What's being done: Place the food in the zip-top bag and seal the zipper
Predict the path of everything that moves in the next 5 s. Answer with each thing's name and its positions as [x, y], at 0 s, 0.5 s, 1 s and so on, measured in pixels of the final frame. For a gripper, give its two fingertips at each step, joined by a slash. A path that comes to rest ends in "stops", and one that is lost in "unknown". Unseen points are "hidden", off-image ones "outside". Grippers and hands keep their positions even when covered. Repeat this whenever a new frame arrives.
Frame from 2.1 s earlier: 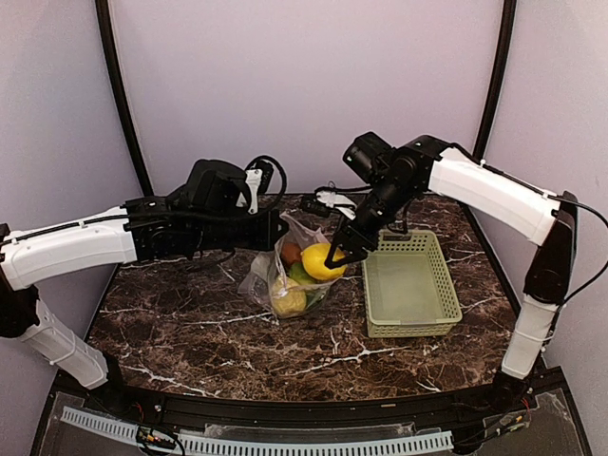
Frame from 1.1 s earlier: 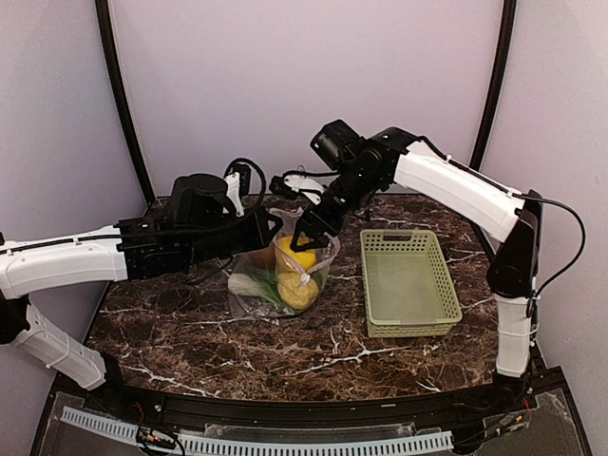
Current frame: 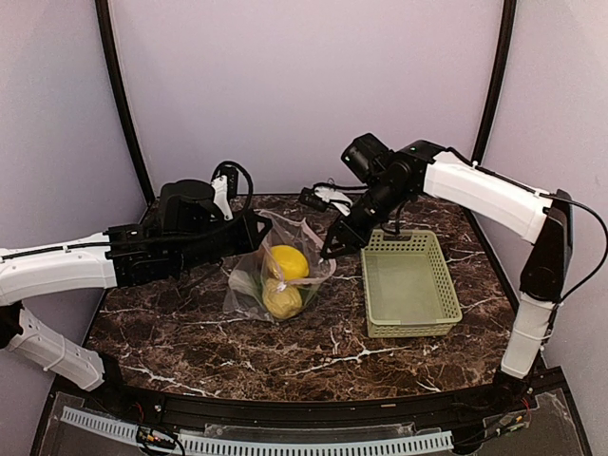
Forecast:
clear zip-top bag: [278, 271] [280, 263] [280, 253] [289, 257] [288, 252] [280, 254] [279, 259] [280, 256] [279, 257] [278, 260] [277, 263]
yellow lemon: [287, 263] [281, 258] [263, 250] [273, 256] [270, 255] [260, 257] stops
robot's left gripper: [270, 223]/[270, 223] [269, 226]/[269, 226] [238, 184]/[239, 184] [270, 212]/[271, 212] [267, 209]/[267, 209] [266, 206]/[268, 207] [228, 210]/[254, 222] [259, 275]/[280, 307] [247, 266]/[267, 285] [238, 264]/[238, 264] [221, 257]/[221, 257]
robot's right gripper: [323, 256]/[327, 249] [324, 252]/[324, 252] [316, 214]/[316, 214] [313, 220]/[313, 220] [311, 221]/[311, 221] [309, 228]/[309, 228] [306, 230]/[307, 229] [306, 226]/[306, 226] [306, 228]/[307, 228] [312, 225]/[315, 216] [364, 223]/[362, 211]

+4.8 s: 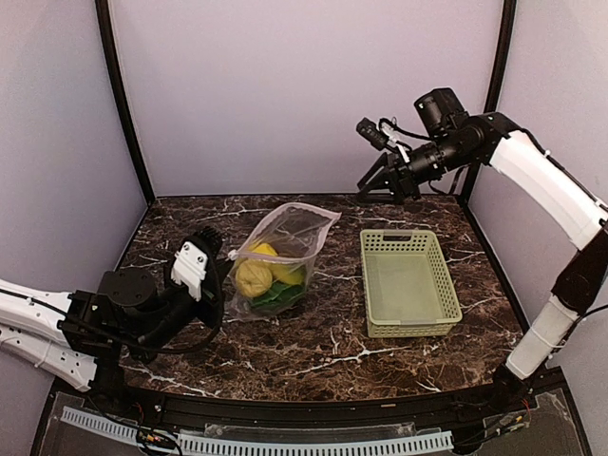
clear zip-top bag: [279, 262] [271, 266] [263, 269] [272, 271] [308, 272] [319, 270] [322, 268] [326, 268] [330, 274] stops
yellow lemon: [263, 257] [260, 263] [256, 269] [272, 273] [318, 278] [332, 279] [337, 279] [341, 279] [342, 282] stops
robot's left gripper: [233, 261]/[233, 261] [203, 252]/[203, 252] [208, 257]/[208, 257] [211, 232]/[211, 232] [256, 254]/[256, 254] [256, 247]/[256, 247] [270, 240]/[270, 240] [277, 243]/[277, 243] [283, 245]/[283, 245] stops
robot's right gripper: [357, 200]/[358, 189] [347, 227]/[342, 213] [321, 251]/[318, 244] [333, 220]/[333, 220] [366, 238]/[366, 238] [382, 222]/[382, 222] [384, 233]/[384, 233] [369, 231]/[362, 212] [315, 237]/[308, 218] [289, 245]/[284, 230] [287, 241]/[285, 236]

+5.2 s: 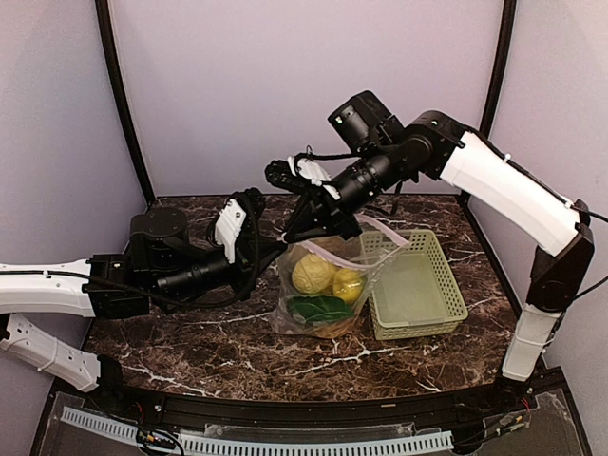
clear zip-top bag: [333, 275] [332, 276] [331, 277] [327, 276] [325, 274] [324, 273] [322, 273] [318, 262] [302, 226] [306, 244] [299, 250]
yellow lemon: [347, 283] [348, 281] [348, 279] [348, 277] [348, 275] [347, 273] [344, 272] [338, 262] [325, 233] [333, 250] [326, 259]
robot's left gripper: [286, 244]/[286, 245] [281, 244]/[282, 244] [275, 240]/[275, 240] [270, 239]/[270, 240] [264, 238]/[264, 239] [262, 239]/[262, 239] [259, 240]/[259, 240] [258, 231]/[258, 231] [248, 184]/[249, 185] [247, 222]/[247, 222] [240, 209]/[240, 209]
robot's right gripper: [286, 240]/[285, 237] [289, 239]/[288, 236] [306, 232]/[306, 229] [330, 229]/[330, 226] [351, 225]/[350, 223] [374, 225]/[374, 222] [387, 226]/[387, 224] [388, 217]/[388, 215] [357, 180]/[358, 178] [367, 202]/[367, 200] [369, 204]/[367, 190]

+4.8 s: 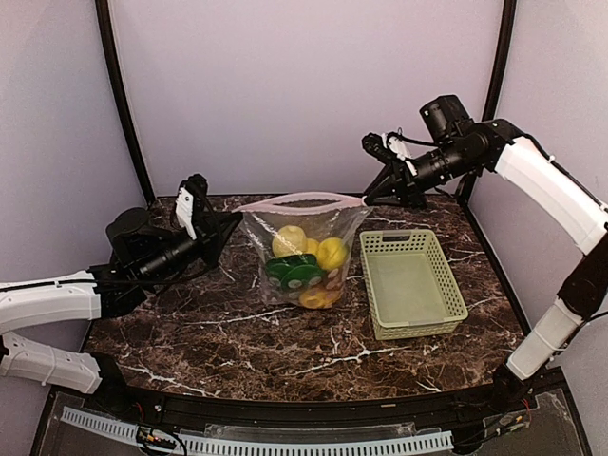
clear zip-top bag: [303, 246] [296, 254] [295, 254] [295, 254] [296, 260] [300, 271] [302, 278] [302, 278] [303, 275] [312, 266] [321, 260]
yellow lemon: [332, 254] [321, 263] [320, 263] [319, 262] [325, 264] [334, 267] [334, 269] [334, 268] [334, 266] [343, 262] [348, 258]
robot's left gripper: [240, 214]/[240, 214] [237, 212]/[237, 212] [235, 212]/[235, 212] [234, 214]/[234, 214] [213, 170]/[234, 178] [331, 186]/[346, 205] [343, 198]/[355, 217] [345, 208]/[350, 216] [345, 214]/[346, 217] [333, 213]/[335, 215] [294, 219]/[296, 221]
robot's right gripper: [367, 202]/[366, 196] [378, 230]/[374, 214] [370, 238]/[367, 227] [358, 235]/[357, 231] [354, 226]/[354, 226] [348, 223]/[348, 223] [348, 226]/[348, 226] [347, 227]/[347, 226] [348, 225]/[348, 225] [368, 212]/[368, 212] [383, 207]/[383, 207]

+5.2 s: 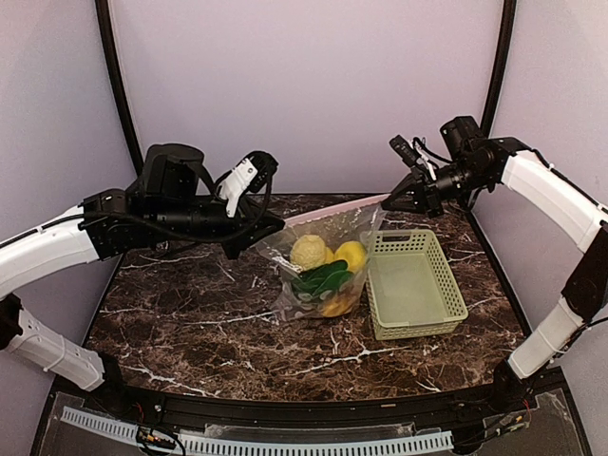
clear zip-top bag: [325, 258] [329, 257] [333, 257] [337, 256] [339, 256] [343, 261] [346, 265] [346, 266] [346, 266] [347, 266] [352, 267]
yellow lemon: [350, 256] [353, 256] [356, 255] [359, 255] [360, 256] [362, 260] [363, 263] [363, 263] [363, 264] [364, 264] [368, 265]
robot's left gripper: [279, 221]/[281, 224] [261, 230]/[263, 232] [252, 250]/[270, 270] [272, 232]/[278, 237] [277, 232]/[278, 233] [286, 236]/[286, 236] stops
robot's right gripper: [384, 206]/[384, 205] [387, 206]/[387, 206] [394, 205]/[394, 204] [394, 205]/[394, 205] [395, 207]/[394, 199] [331, 222]/[326, 203] [303, 241]/[298, 225] [297, 243]/[294, 235] [296, 242]/[293, 234] [296, 241]/[294, 236] [299, 238]/[298, 235]

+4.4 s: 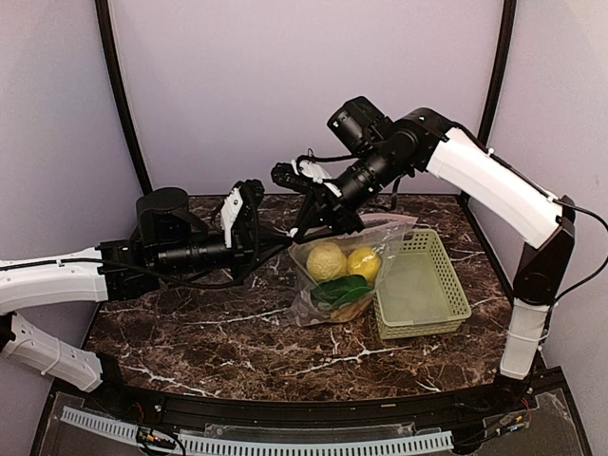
clear zip-top bag: [346, 266] [351, 267] [356, 267] [358, 262] [353, 271] [353, 271] [350, 272] [341, 274] [335, 271] [329, 270] [327, 270]
yellow lemon: [363, 264] [367, 265] [371, 265] [375, 264] [368, 271] [368, 271] [365, 272] [361, 272] [358, 271] [354, 270] [352, 269]
robot's left gripper: [291, 242]/[291, 242] [291, 240]/[291, 240] [264, 228]/[264, 229] [292, 231]/[304, 251] [309, 226]/[315, 239] [314, 226]/[317, 232] [311, 231]/[311, 231] [293, 229]/[293, 230] [281, 230]/[282, 230] [274, 231]/[274, 231] [271, 230]/[271, 230]
robot's right gripper: [296, 242]/[294, 236] [296, 239]/[296, 236] [338, 228]/[338, 225] [330, 214]/[329, 211] [319, 224]/[318, 222] [317, 227]/[316, 224] [315, 228]/[315, 225] [331, 228]/[331, 226] [367, 228]/[366, 226] [391, 229]/[390, 227] [398, 231]/[398, 230]

